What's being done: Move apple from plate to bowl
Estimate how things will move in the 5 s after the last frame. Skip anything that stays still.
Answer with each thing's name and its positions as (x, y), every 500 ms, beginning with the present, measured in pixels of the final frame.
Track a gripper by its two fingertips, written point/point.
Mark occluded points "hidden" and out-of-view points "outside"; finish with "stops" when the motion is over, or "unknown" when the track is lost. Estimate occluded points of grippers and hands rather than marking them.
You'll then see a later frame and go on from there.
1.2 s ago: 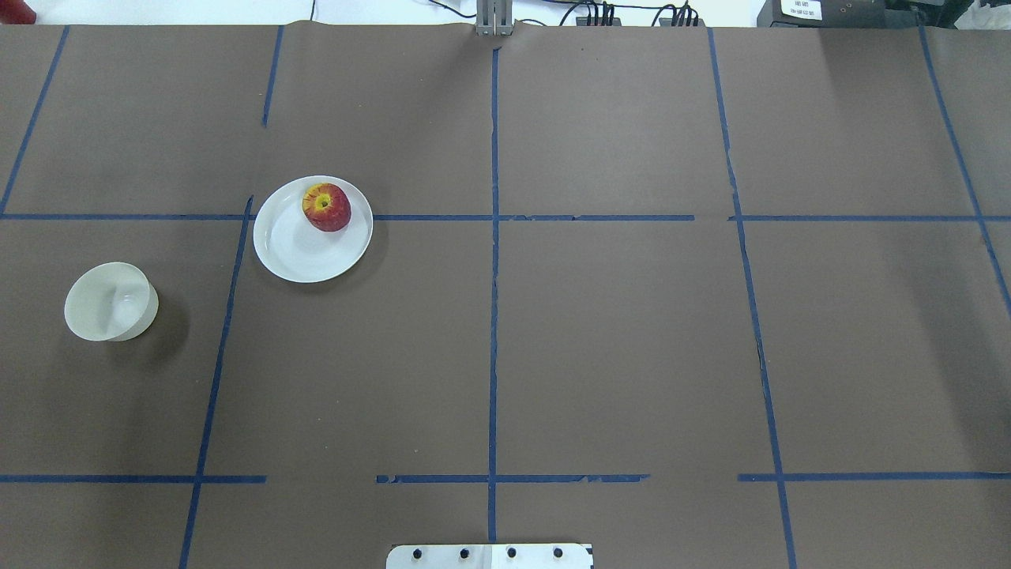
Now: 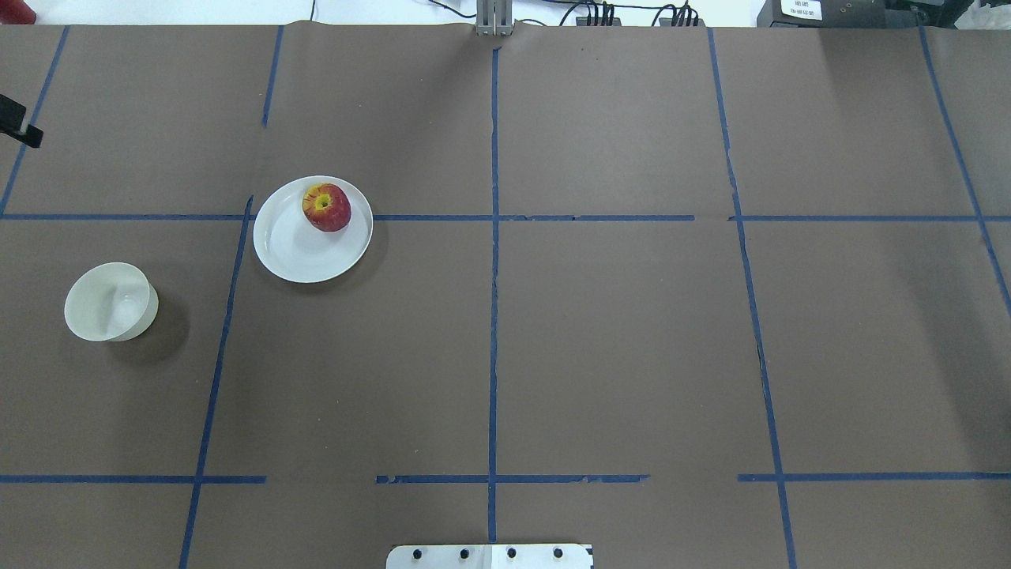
red apple: (325, 207) (325, 207) (325, 207) (325, 207) (325, 207) (325, 207) (315, 191) (259, 192) (151, 251) (122, 277) (117, 293)
robot's left gripper: outside/(36, 141) (163, 186)/(227, 188) (251, 198)/(311, 194) (279, 193)/(336, 189) (289, 209)/(344, 204) (301, 217)/(354, 212) (305, 207)/(346, 203) (247, 195)/(292, 194) (129, 257)/(178, 261) (84, 287)/(130, 291) (76, 294)/(123, 298)

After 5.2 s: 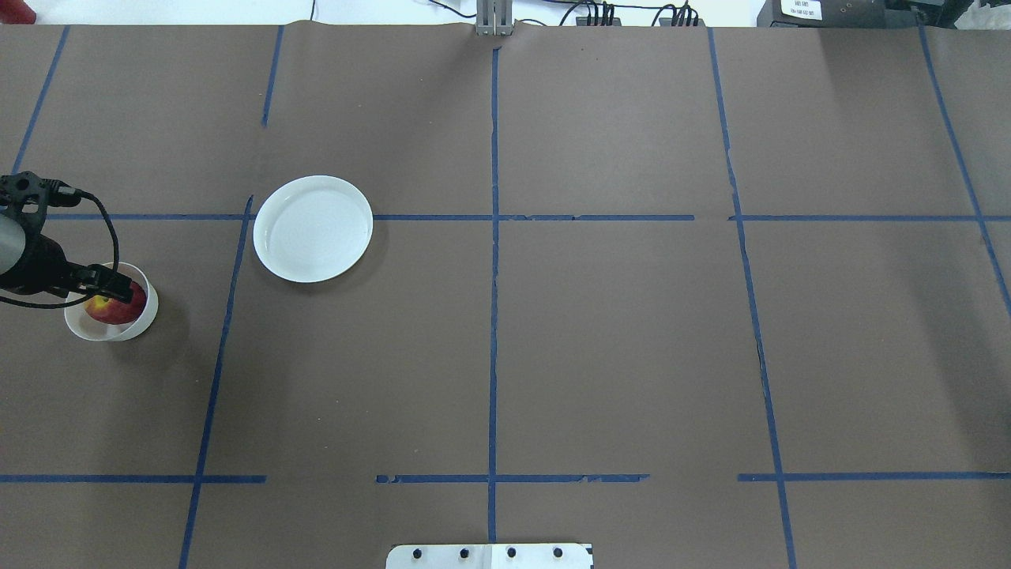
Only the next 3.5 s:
robot's left gripper: (67, 292)/(126, 298) (56, 266)/(115, 276) outside/(46, 184) outside outside outside outside outside

